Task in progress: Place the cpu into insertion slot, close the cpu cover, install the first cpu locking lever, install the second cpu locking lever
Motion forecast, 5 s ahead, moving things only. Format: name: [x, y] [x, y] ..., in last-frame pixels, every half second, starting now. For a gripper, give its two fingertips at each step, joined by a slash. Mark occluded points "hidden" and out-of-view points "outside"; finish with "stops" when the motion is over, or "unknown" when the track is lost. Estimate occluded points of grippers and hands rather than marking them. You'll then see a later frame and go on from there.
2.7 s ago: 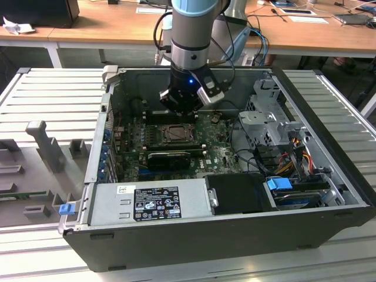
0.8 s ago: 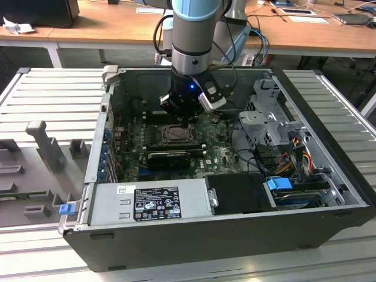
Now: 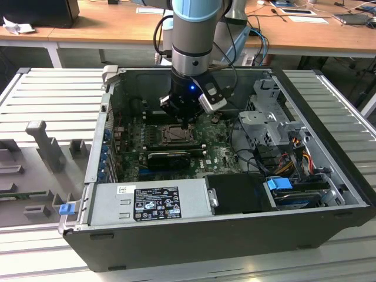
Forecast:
gripper: [184, 129]/[184, 129] [185, 128]/[184, 128] [185, 127]/[185, 127] [185, 128]/[185, 129] [185, 130]/[185, 130] [185, 137]/[185, 137] [182, 139]/[182, 139] [175, 139]/[175, 140] [172, 141]/[172, 141] [172, 143]/[171, 143] [168, 143]/[168, 143]

